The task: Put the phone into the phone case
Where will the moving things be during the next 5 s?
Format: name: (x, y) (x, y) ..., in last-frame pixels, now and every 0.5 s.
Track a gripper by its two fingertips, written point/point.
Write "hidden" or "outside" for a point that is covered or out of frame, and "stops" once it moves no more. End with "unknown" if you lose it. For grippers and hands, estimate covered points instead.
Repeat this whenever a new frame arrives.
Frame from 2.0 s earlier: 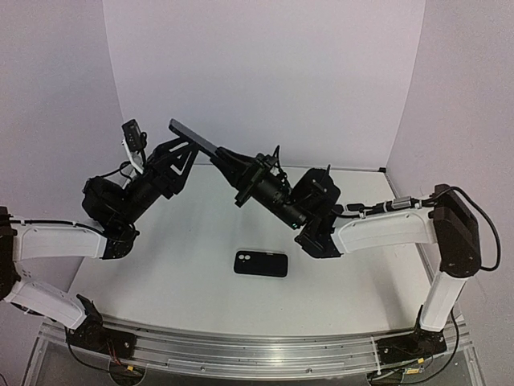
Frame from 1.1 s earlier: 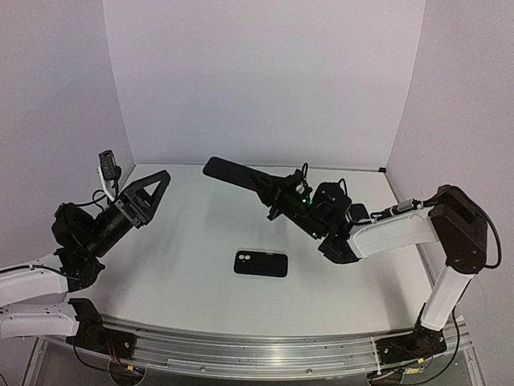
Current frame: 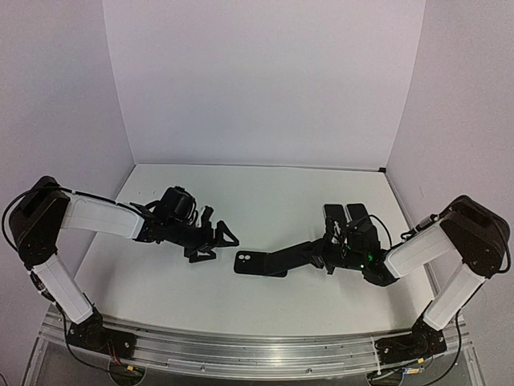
black phone: (289, 257) (284, 255) (279, 254) (274, 251) stops
black phone case: (261, 264) (260, 263) (257, 260) (258, 254) (261, 252) (263, 249) (266, 249) (268, 249) (268, 249) stops
robot's left gripper: (216, 255)/(237, 243) (222, 256)/(243, 244) (230, 258)/(249, 246) (232, 258)/(252, 246) (235, 254)/(256, 243) (237, 251)/(259, 239) (240, 246)/(262, 235) (242, 241)/(263, 230) stops
robot's right gripper: (298, 249)/(298, 249) (292, 248)/(293, 248) (288, 248)/(288, 248) (282, 244)/(282, 244) (281, 246)/(281, 246) (278, 245)/(278, 245) (279, 243)/(279, 243) (277, 242)/(277, 242) (279, 239)/(281, 244) (283, 240)/(287, 247) (287, 241)/(292, 249)

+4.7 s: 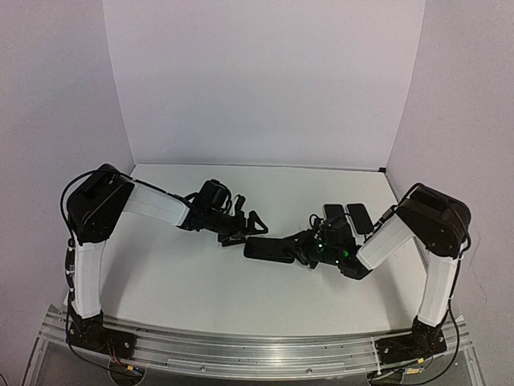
black phone: (271, 249) (274, 250) stops
black phone case: (270, 250) (274, 251) (277, 253) stops
robot's left gripper: (245, 240)/(266, 231) (243, 241)/(265, 232) (243, 241)/(264, 233) (243, 241)/(264, 234) (247, 241)/(268, 235) (253, 243)/(270, 239) (254, 244)/(270, 243) stops
robot's right gripper: (285, 240)/(289, 247) (289, 242)/(294, 250) (291, 244)/(299, 253) (295, 242)/(306, 254) (299, 243)/(308, 251) (296, 244)/(303, 250) (300, 247)/(307, 252) (298, 248)/(304, 252) (297, 250)/(303, 253) (297, 252)/(301, 254) (295, 253)/(298, 255)

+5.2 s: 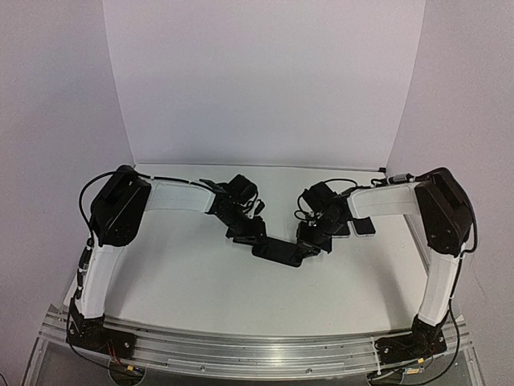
robot's left gripper: (255, 245)/(267, 245) (255, 245)/(266, 245) (255, 246)/(265, 246) (254, 246)/(262, 246) (254, 247)/(260, 248) (253, 247)/(261, 248) (253, 235)/(268, 237) (246, 197)/(278, 200) (184, 234)/(217, 233) (170, 252)/(202, 246) (169, 252)/(201, 245)
robot's right gripper: (296, 254)/(298, 255) (296, 257)/(298, 258) (296, 261)/(298, 261) (297, 261)/(298, 261) (297, 260)/(298, 260) (297, 259)/(299, 260) (293, 253)/(300, 255) (288, 241)/(308, 233) (289, 261)/(295, 236) (282, 264)/(287, 240) (281, 258)/(287, 240)

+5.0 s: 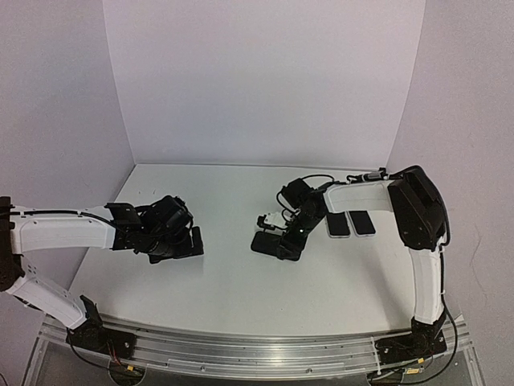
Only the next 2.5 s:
black phone: (276, 246) (292, 231) (312, 223) stops
black phone case: (276, 246) (292, 231) (312, 223) stops
robot's left gripper: (169, 252)/(201, 245) (169, 252)/(202, 245) (171, 254)/(204, 247) (171, 255)/(203, 248) (170, 251)/(203, 243) (151, 237)/(181, 225)
robot's right gripper: (280, 257)/(287, 240) (288, 239)/(302, 229) (302, 228)/(320, 226) (301, 225)/(323, 228) (299, 214)/(327, 217) (352, 234)/(384, 236)

